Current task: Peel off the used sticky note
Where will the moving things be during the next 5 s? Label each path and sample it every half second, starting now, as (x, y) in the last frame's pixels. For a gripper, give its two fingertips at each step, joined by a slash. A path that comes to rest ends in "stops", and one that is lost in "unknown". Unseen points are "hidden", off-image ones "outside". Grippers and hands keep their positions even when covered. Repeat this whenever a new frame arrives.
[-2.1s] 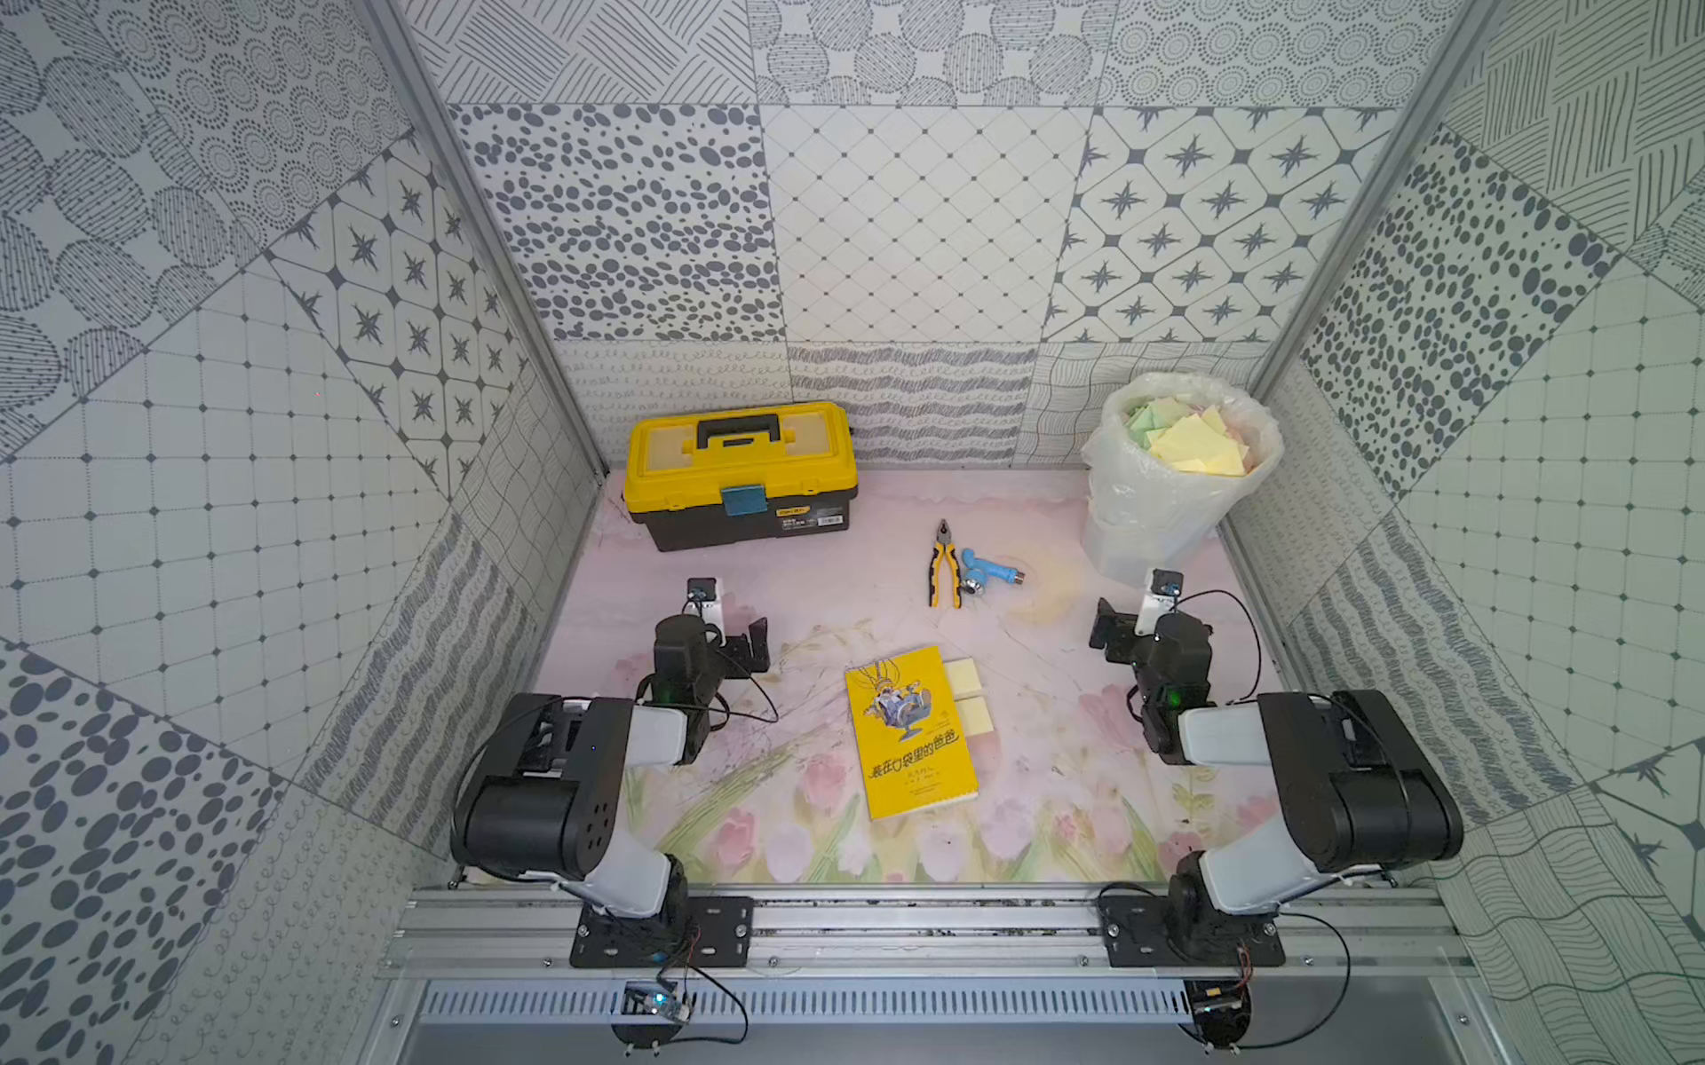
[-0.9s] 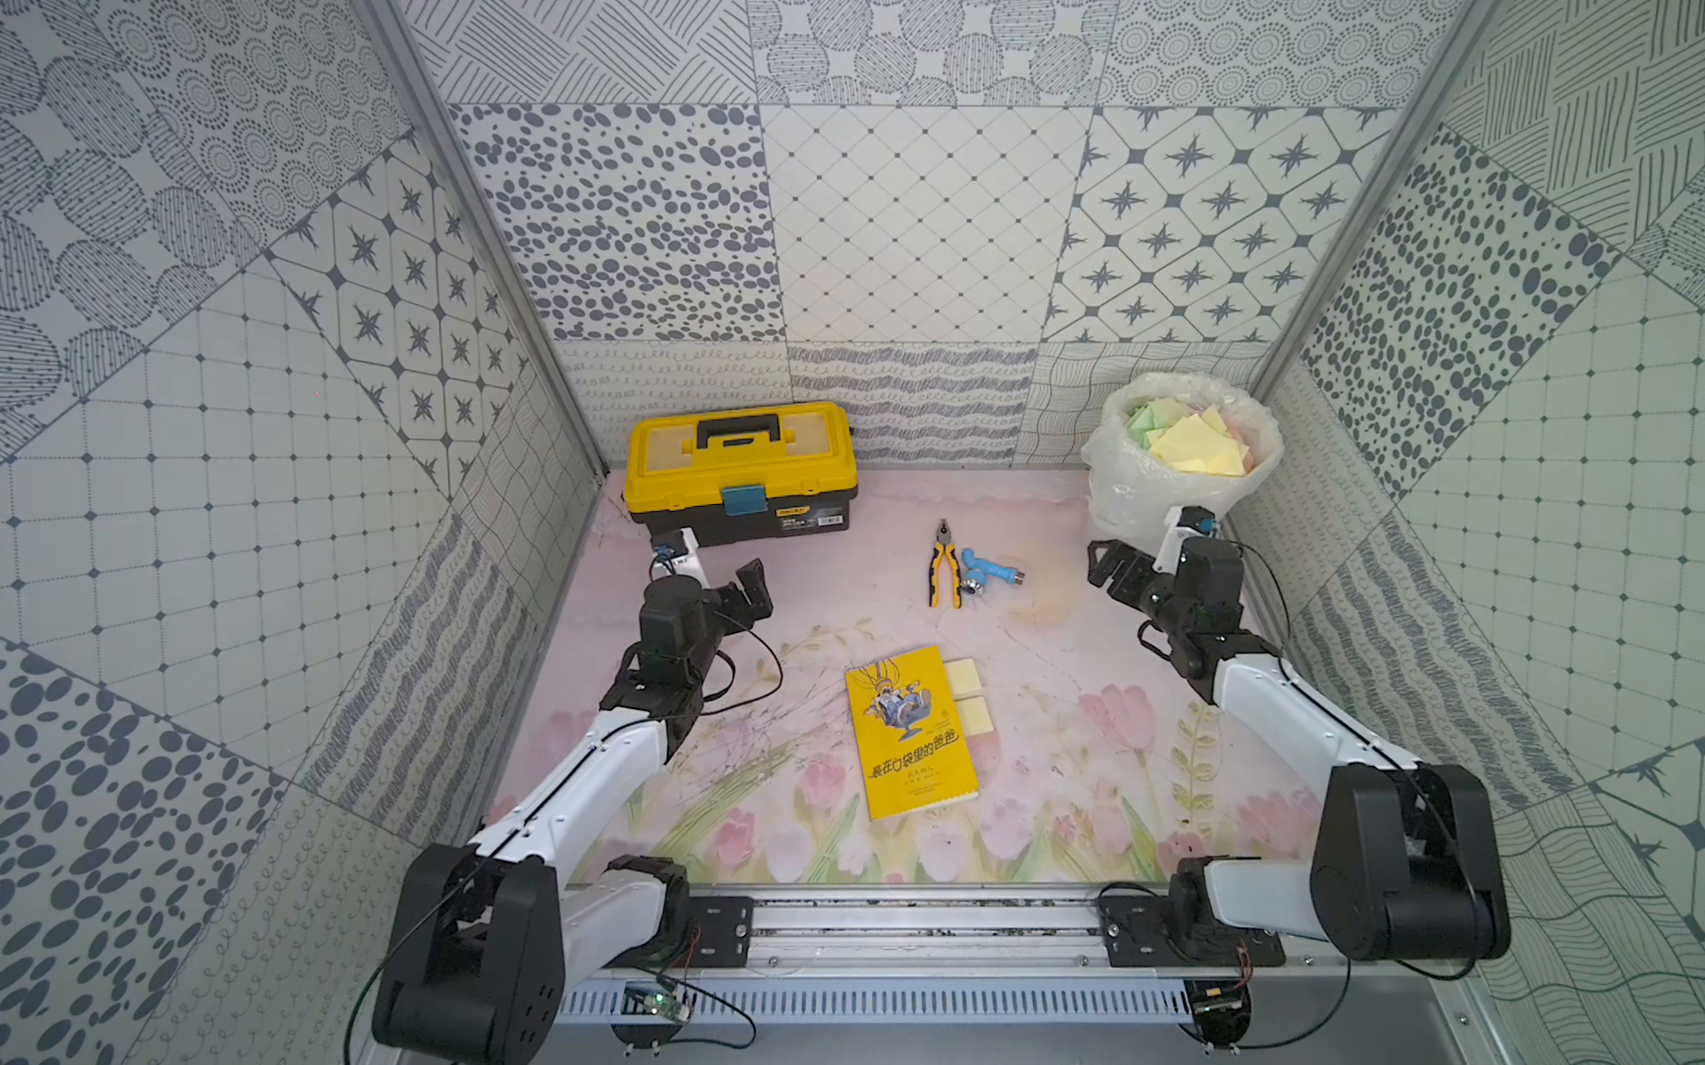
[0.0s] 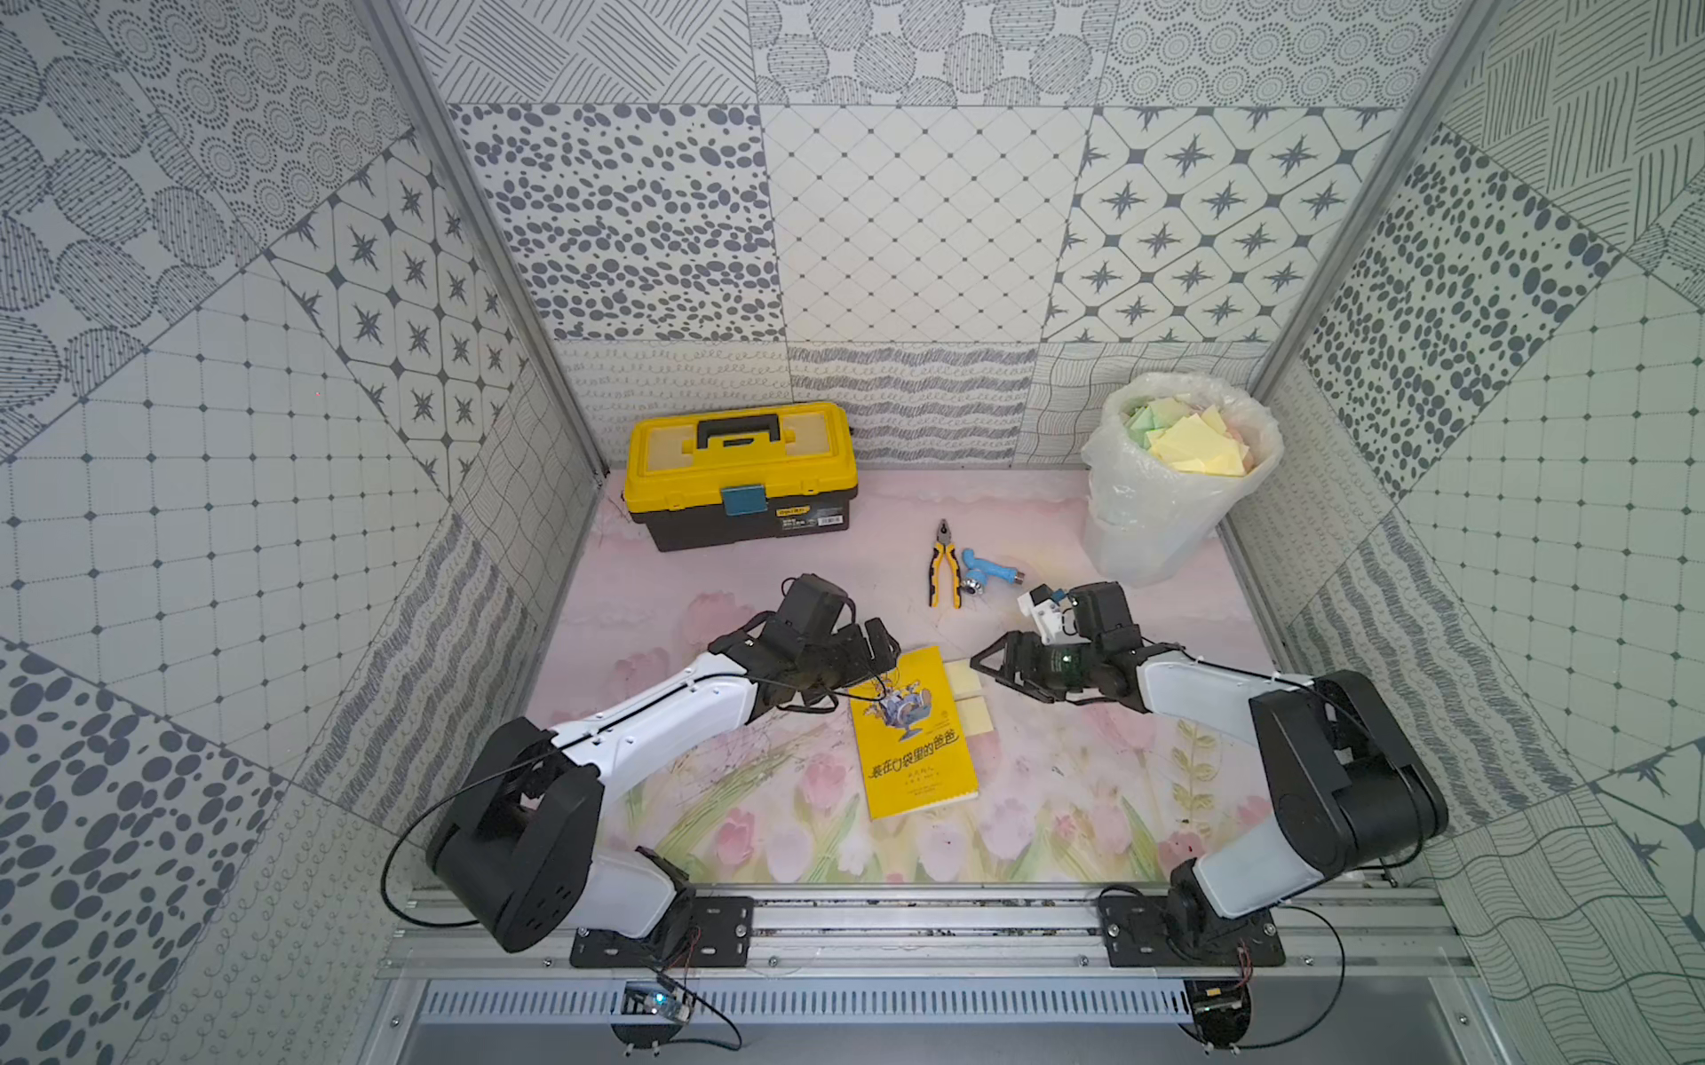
pale yellow sticky note: (954, 679) (954, 679) (943, 673) (924, 662) (910, 659) (906, 655) (906, 656) hidden hidden hidden (906, 670)
robot's left gripper: (843, 674)/(898, 649) (855, 687)/(912, 663) (845, 681)/(902, 656) (825, 677)/(877, 645) (824, 669)/(875, 634) (835, 666)/(888, 637) (859, 714)/(929, 711) (865, 717)/(938, 724) (876, 716)/(932, 724) (881, 723)/(885, 723) (824, 731)/(826, 731)
robot's right gripper: (973, 662)/(996, 677) (965, 679)/(975, 687) (953, 676)/(954, 677) (919, 673)/(920, 674) (908, 672)/(909, 673) (905, 664)/(906, 665) (905, 668)/(906, 669) (899, 668)/(900, 670) (897, 667)/(898, 668) (902, 666)/(903, 668) (913, 671)/(914, 673)

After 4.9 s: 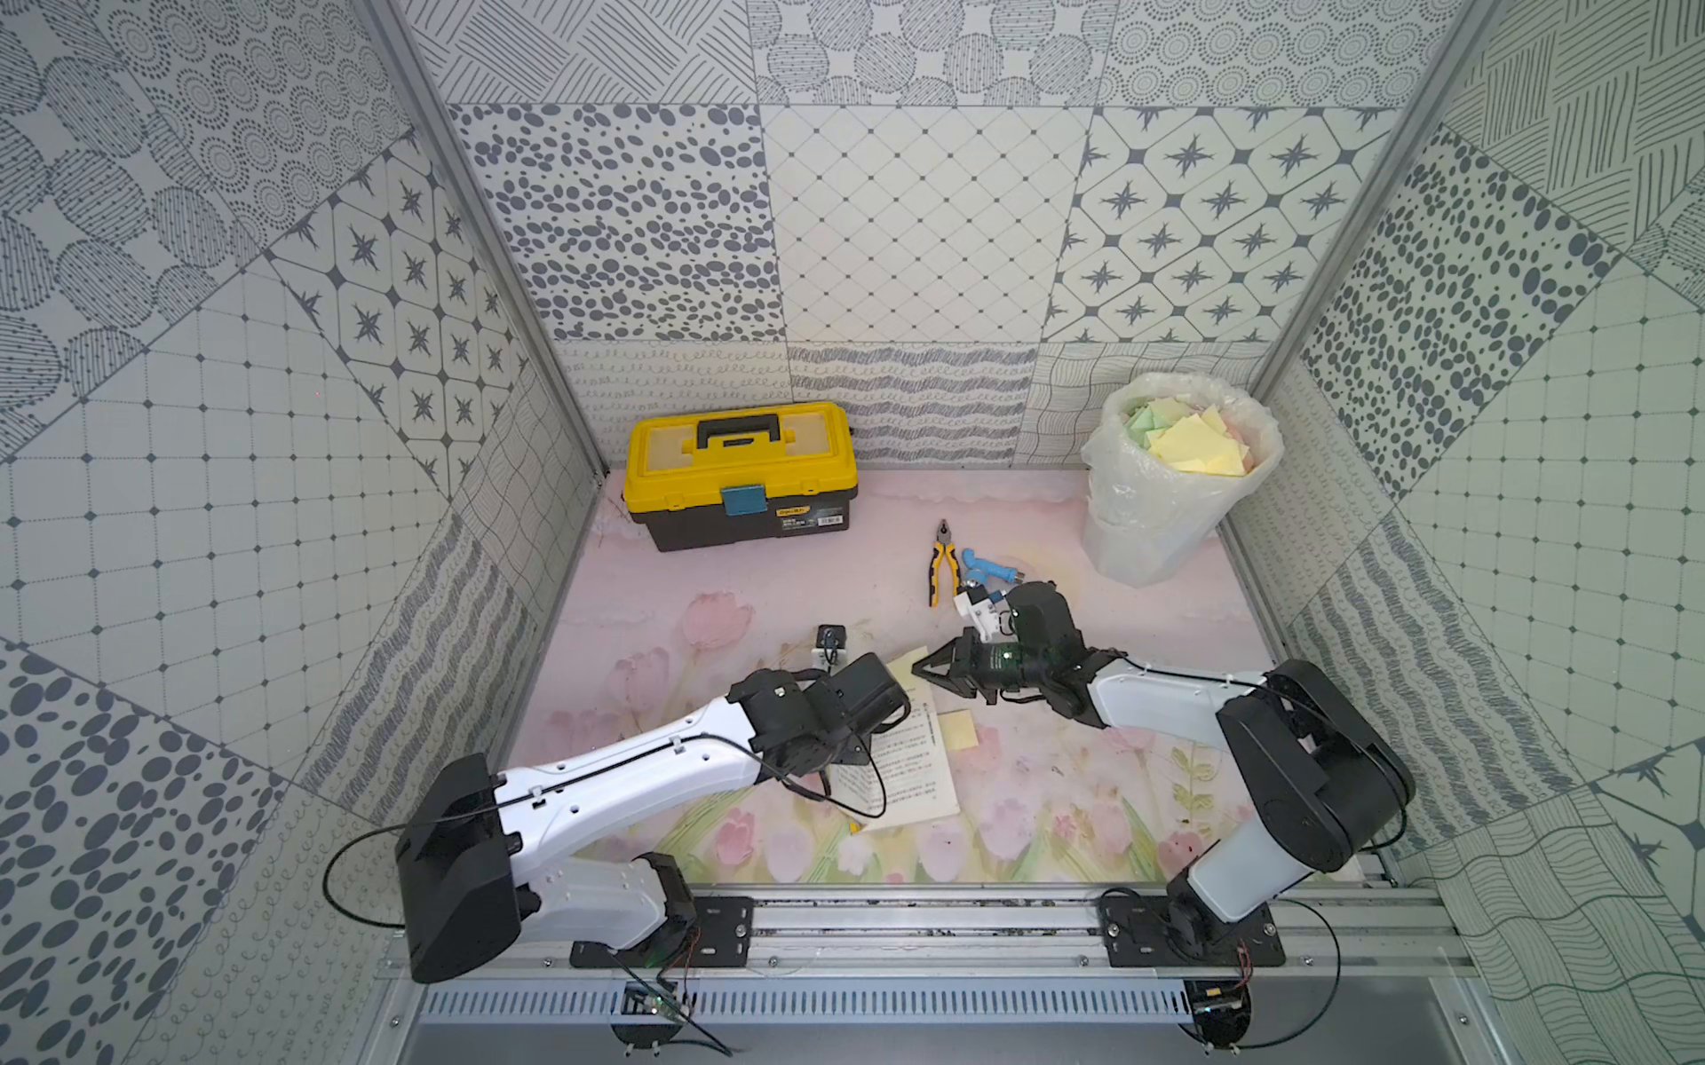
pale yellow sticky note: (906, 668) (906, 676) (929, 659) (981, 591) (1019, 565) (1039, 544) (1066, 517) (1082, 511) stops
robot's left gripper: (836, 726)/(839, 727) (786, 749)/(789, 749) (780, 755)/(794, 753) (772, 754)/(819, 749) (779, 751)/(835, 747) (786, 748)/(842, 747) stops
robot's right gripper: (913, 670)/(914, 672) (914, 675)/(916, 676) (930, 662)/(932, 663) (992, 582)/(994, 584) (1027, 560)/(1029, 563) (1050, 540)/(1052, 543) (1074, 514)/(1075, 518) (1090, 507)/(1092, 510) stops

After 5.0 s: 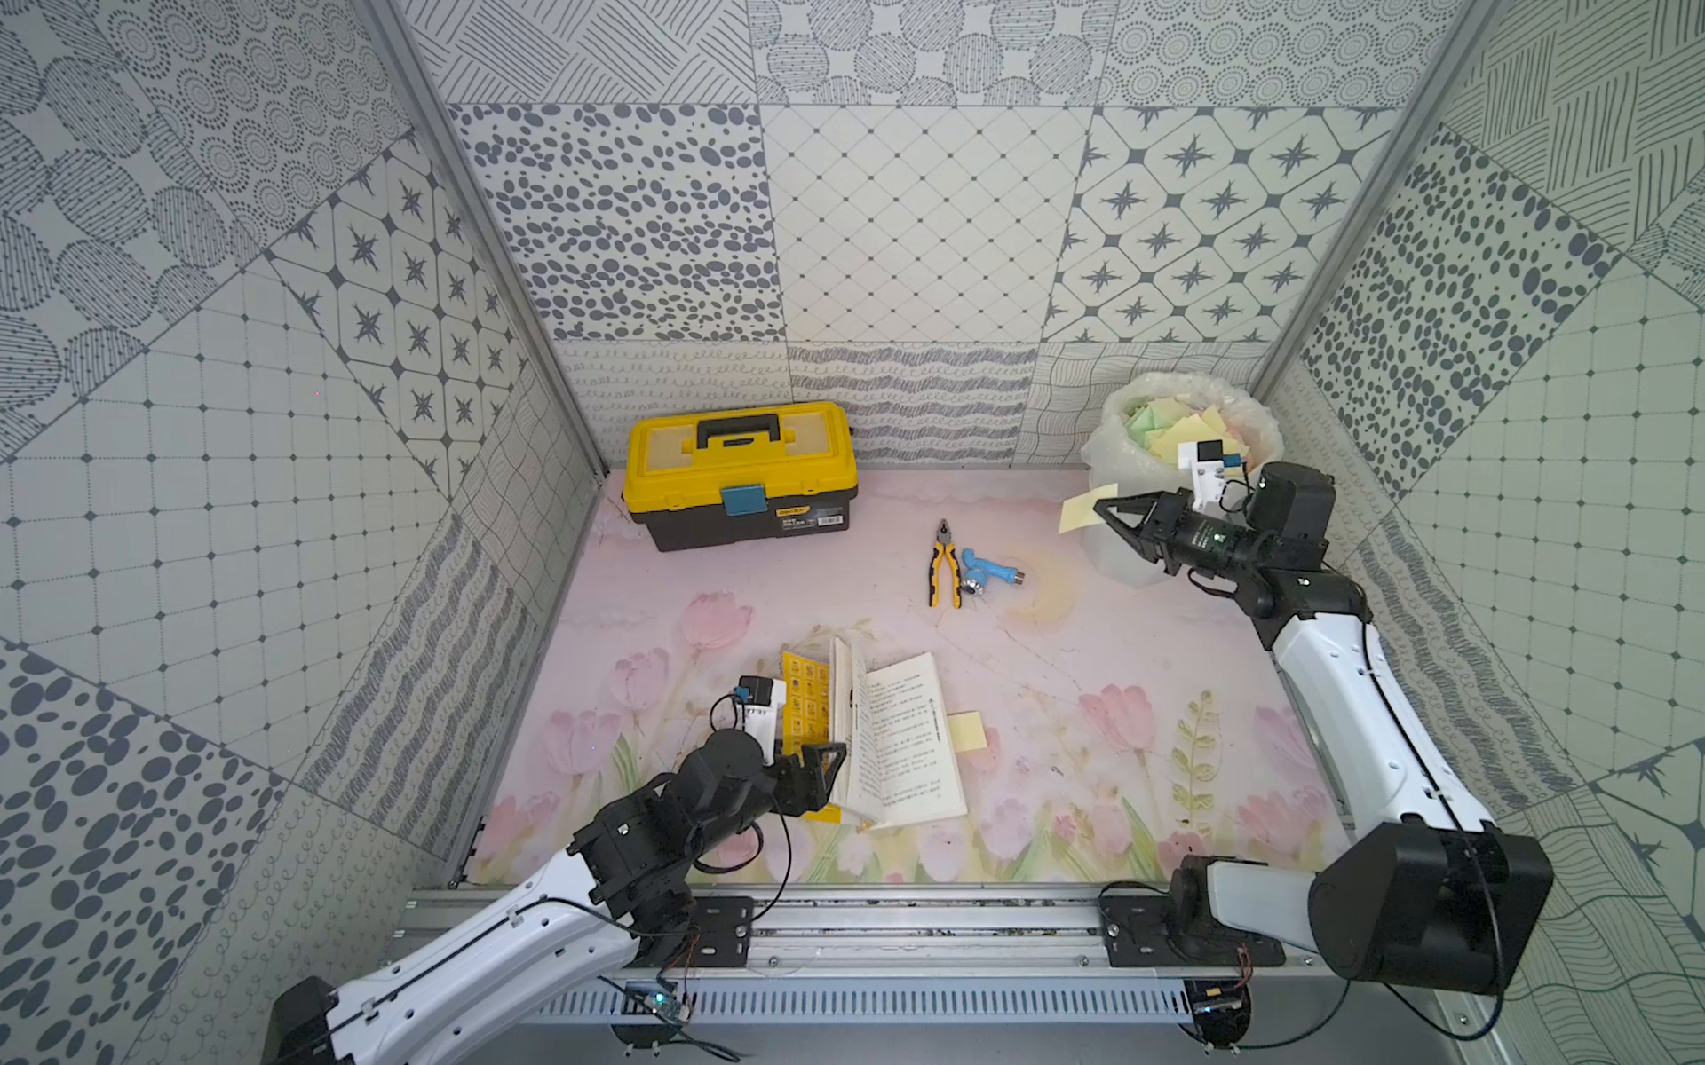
pale yellow sticky note: (1090, 509) (1094, 500) (1138, 455) (1189, 433) stops
robot's left gripper: (797, 744)/(843, 748) (807, 748)/(829, 749) (818, 746)/(820, 746) (819, 744)/(821, 744) (809, 744)/(810, 745) (795, 749)/(797, 749) (790, 751)/(792, 751) (780, 750)/(790, 749) (752, 739)/(807, 730) (821, 750)/(855, 751) (863, 746)/(865, 746)
robot's right gripper: (1098, 505)/(1099, 508) (1102, 499)/(1104, 503) (1151, 451)/(1152, 455) (1220, 406)/(1222, 414) (1215, 421)/(1227, 444) (1102, 444)/(1122, 458) (884, 621)/(889, 622) (843, 685)/(846, 686) (833, 685)/(837, 686) stops

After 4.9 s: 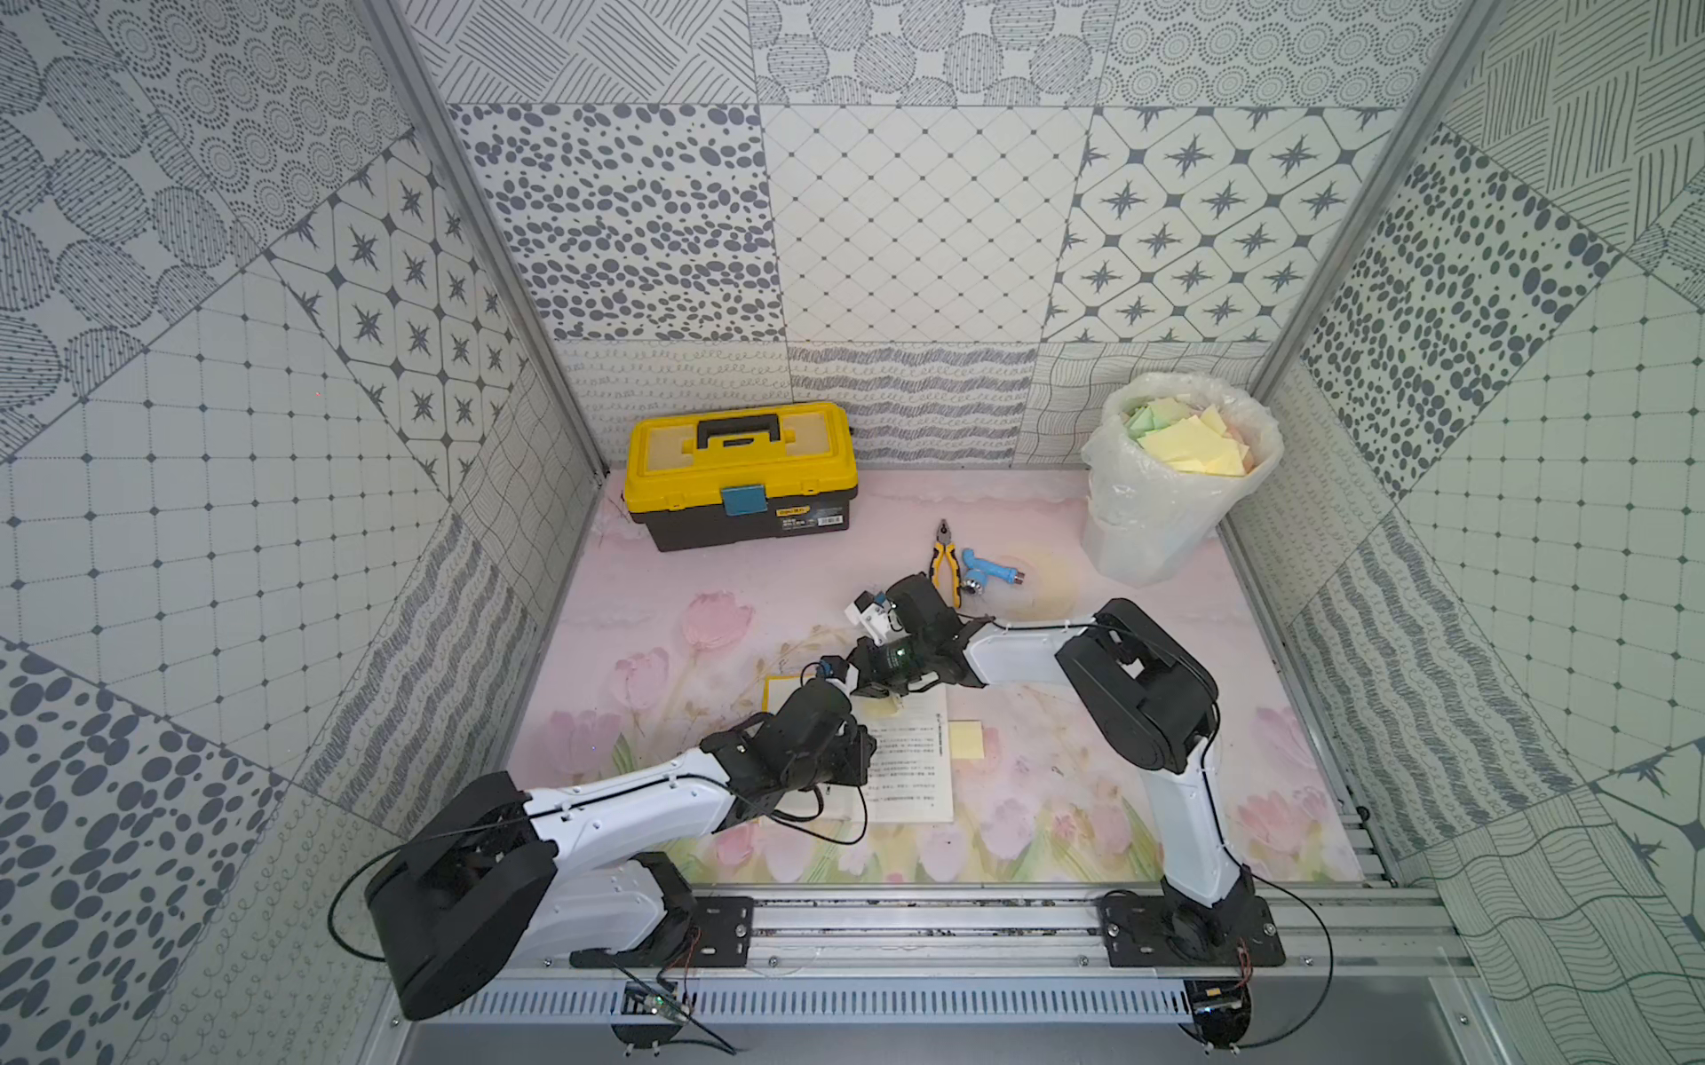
pale yellow sticky note: (879, 700) (885, 695) (892, 690) (892, 690) (892, 690) (890, 690) (890, 690) (888, 687) (907, 654) (966, 563) (1040, 470)
robot's right gripper: (829, 685)/(832, 686) (841, 673)/(847, 676) (887, 653)/(903, 658) (910, 688)/(930, 696) (902, 702)/(921, 709) (897, 701)/(907, 706) (897, 700)/(898, 701) (887, 687)/(888, 688) (887, 672)/(888, 673) (923, 605)/(925, 606) (1045, 481)/(1046, 482)

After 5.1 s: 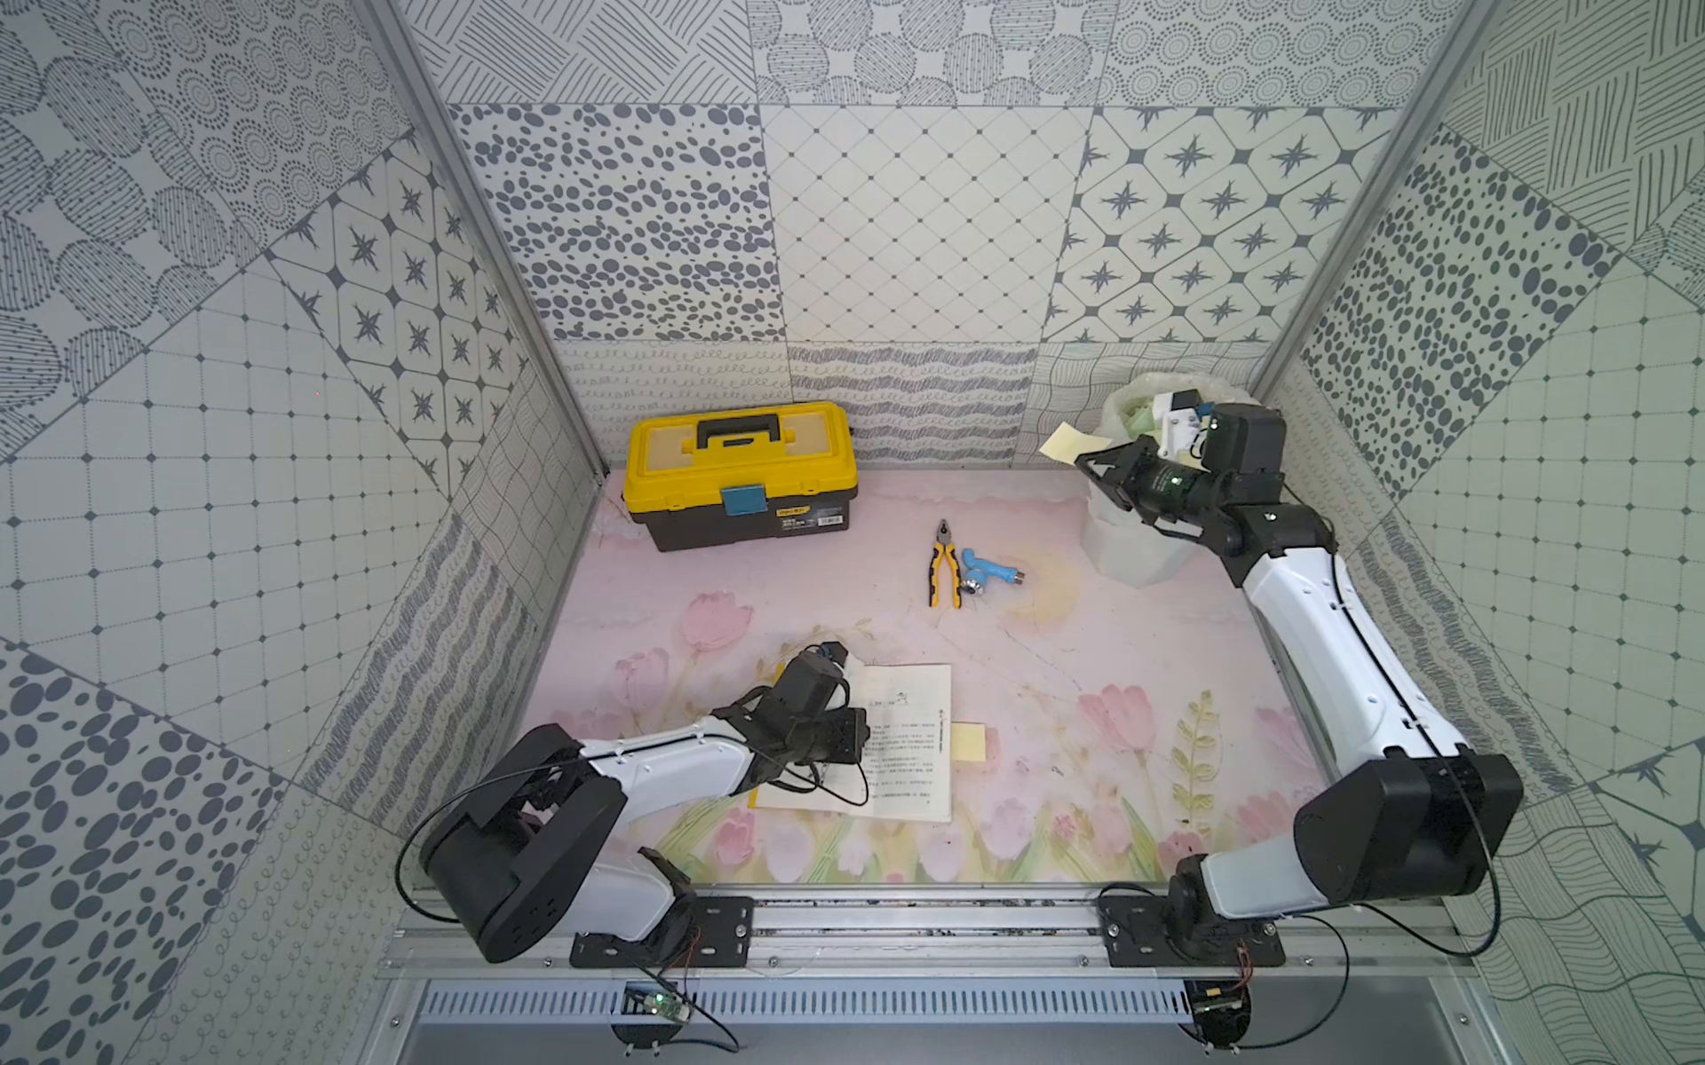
pale yellow sticky note: (1074, 447) (1191, 426) stops
robot's left gripper: (865, 735)/(866, 735) (868, 732)/(869, 732) (869, 731)/(870, 732) (859, 727)/(883, 729) (848, 717)/(895, 721) (847, 710)/(899, 716) (848, 706)/(902, 715) (845, 704)/(900, 713) (845, 705)/(899, 714) (839, 707)/(894, 718) (825, 707)/(880, 720)
robot's right gripper: (1078, 460)/(1079, 461) (1198, 431)/(1199, 432) (1202, 424)/(1218, 448) (1198, 437)/(1225, 469) (1077, 545)/(1108, 568) (994, 646)/(1023, 667) (942, 689)/(968, 712) (921, 702)/(950, 727) (916, 707)/(942, 729) (890, 689)/(912, 708) (841, 681)/(866, 700)

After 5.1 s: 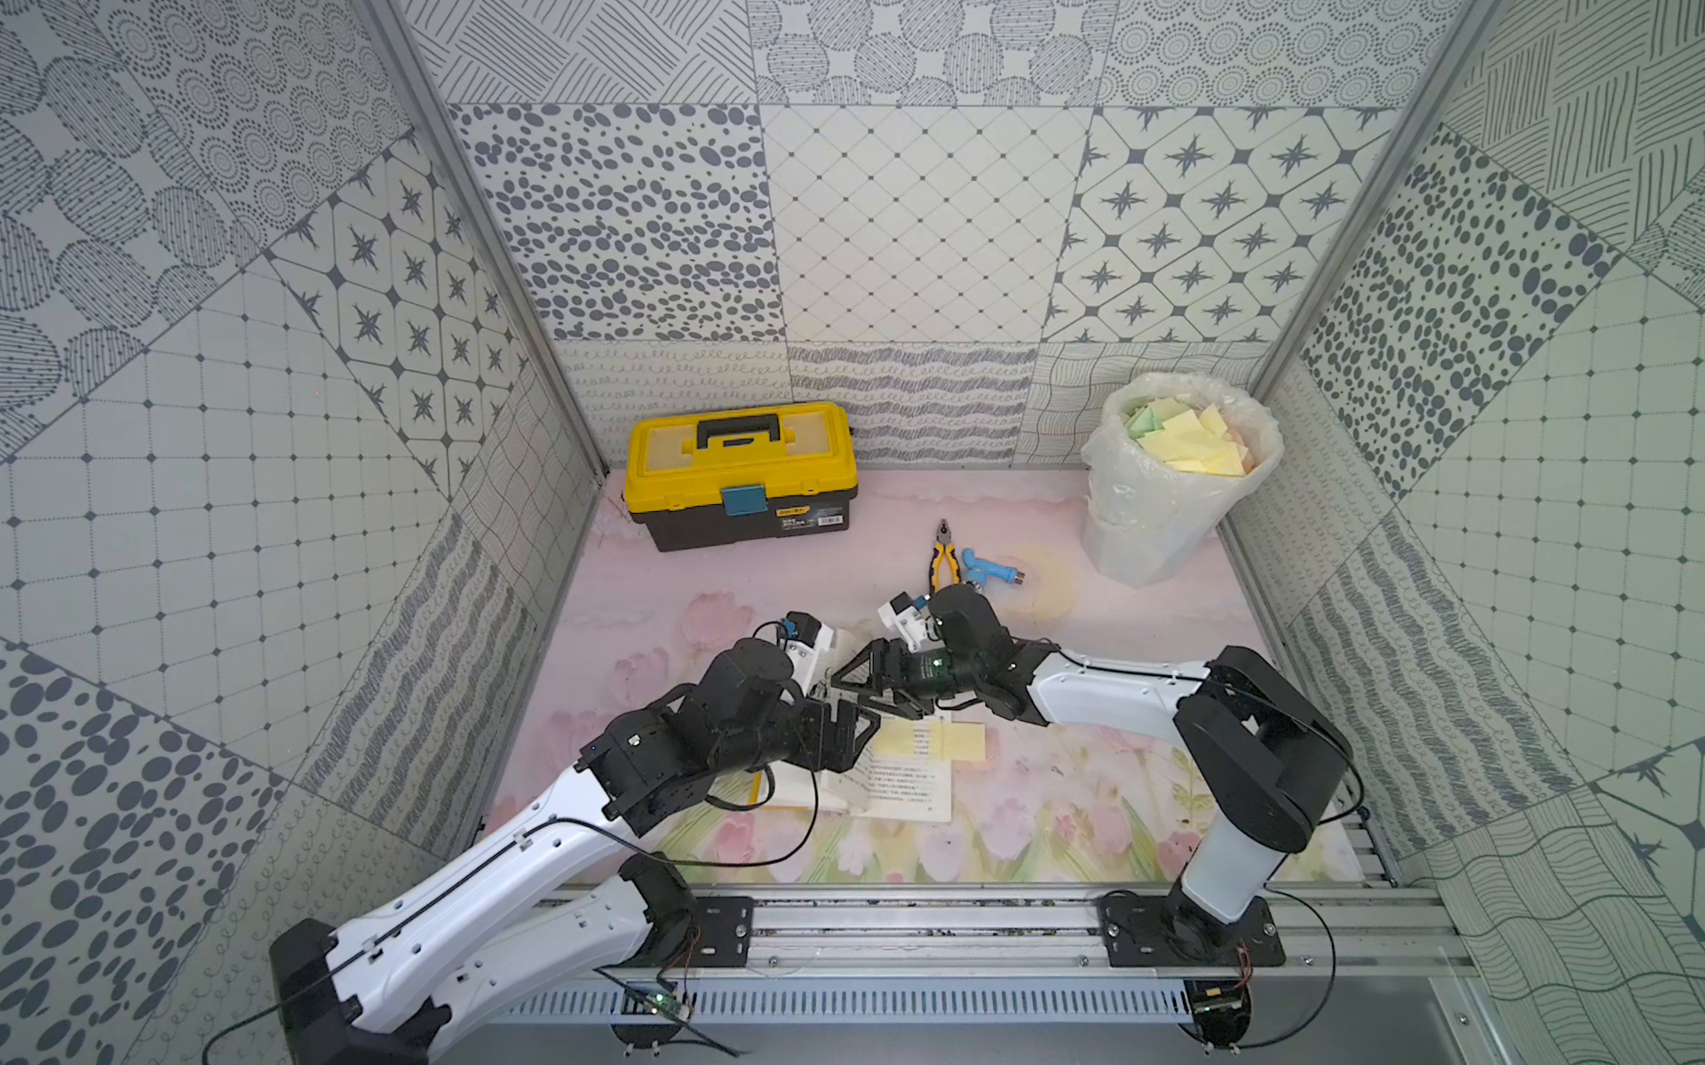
robot's left gripper: (822, 707)/(878, 721) (830, 732)/(882, 746) (861, 761)/(890, 768) (881, 762)/(900, 767) (883, 758)/(897, 763) (881, 754)/(895, 758) (884, 755)/(897, 761) (890, 765)/(900, 773) stops
robot's right gripper: (832, 682)/(858, 700) (812, 685)/(839, 704) (808, 678)/(832, 697) (816, 661)/(838, 682) (822, 652)/(845, 672) (890, 619)/(912, 640) (951, 669)/(977, 692) (979, 727)/(1010, 754) (976, 734)/(1001, 758) (965, 737)/(974, 747) (959, 724)/(959, 726)

